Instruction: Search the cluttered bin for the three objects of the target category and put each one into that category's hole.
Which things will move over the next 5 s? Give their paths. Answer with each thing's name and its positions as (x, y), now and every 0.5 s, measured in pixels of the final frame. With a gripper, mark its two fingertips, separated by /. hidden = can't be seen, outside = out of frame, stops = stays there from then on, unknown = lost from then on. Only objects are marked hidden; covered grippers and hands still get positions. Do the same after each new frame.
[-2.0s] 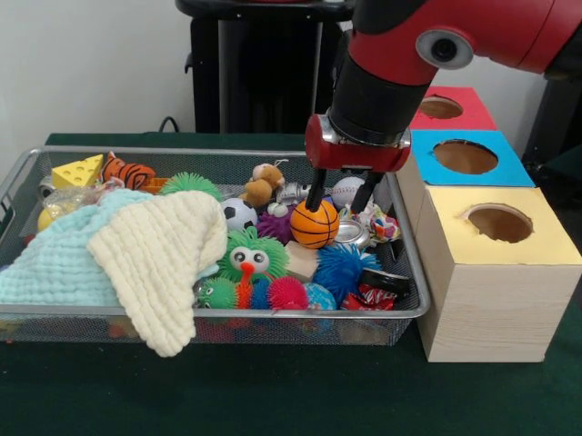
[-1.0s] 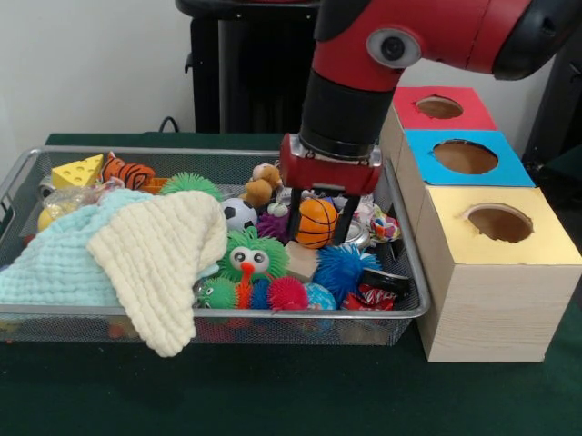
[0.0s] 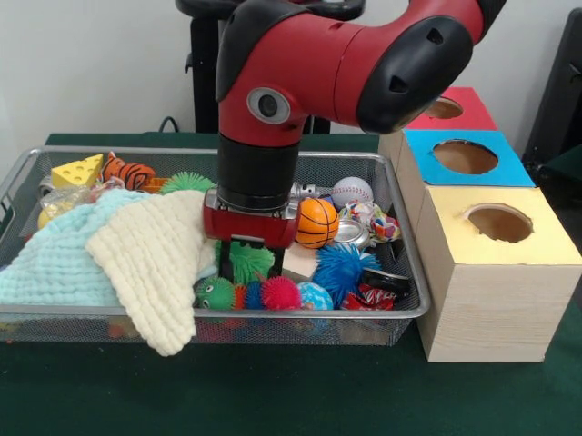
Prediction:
gripper: (262, 296)/(226, 292) (264, 299)/(228, 295) (267, 287)/(231, 283) (258, 238)/(221, 232) (242, 228)/(205, 221) (240, 235)/(205, 228) (266, 241)/(231, 235) (261, 229)/(226, 223) (263, 230)/(228, 225) (265, 236)/(230, 232) (269, 245)/(234, 241)

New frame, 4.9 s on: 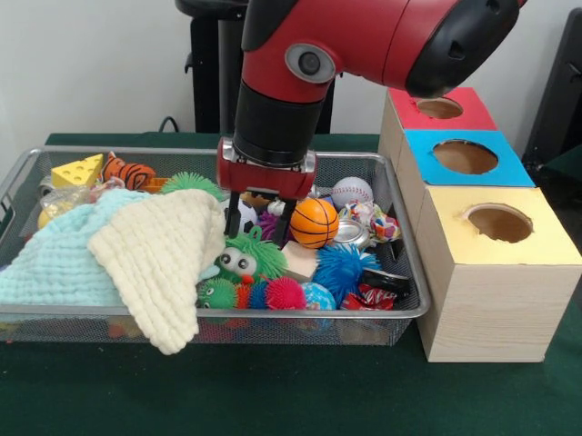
gripper: (268, 243)/(233, 239) (268, 246)/(234, 242) (278, 246)/(243, 243) (318, 237)/(284, 235) (346, 217)/(312, 217) (346, 210)/(312, 210) (314, 184)/(280, 180) (277, 146)/(244, 139) (276, 142)/(244, 134) (276, 146)/(244, 138) (265, 158)/(233, 150)

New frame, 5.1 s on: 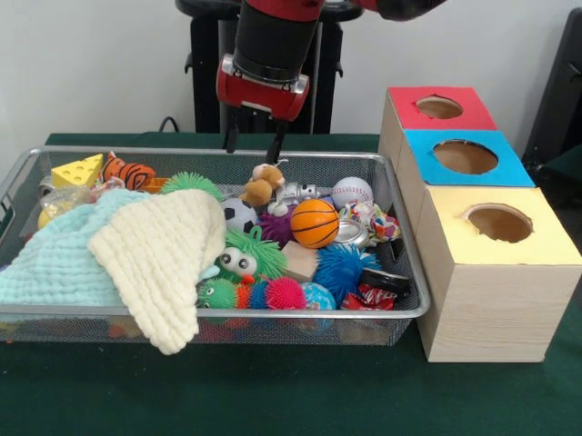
small brown plush animal: (262, 185) (262, 185) (262, 185) (262, 185) (262, 185) (263, 186) (261, 186) (255, 178) (253, 172) (256, 172) (277, 163)
gripper: (261, 163)/(229, 155) (253, 178)/(222, 169) (271, 187)/(241, 180) (280, 188)/(250, 182) (276, 197)/(246, 191) (269, 211)/(240, 204) (269, 207)/(241, 200) (263, 189)/(235, 181) (251, 179)/(249, 179) (254, 180)/(253, 179) (275, 171)/(275, 171)

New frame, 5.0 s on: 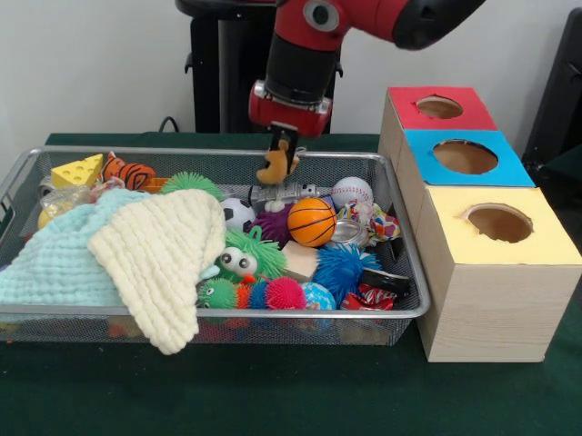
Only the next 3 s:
small brown plush animal: (277, 163) (297, 113) (312, 99) (315, 103) (319, 93) (323, 74) (324, 68)
gripper: (275, 172)/(275, 172) (294, 122)/(294, 122) (312, 106)/(312, 106) (313, 114)/(313, 114) (315, 100)/(315, 100) (323, 81)/(323, 81) (319, 74)/(319, 74)

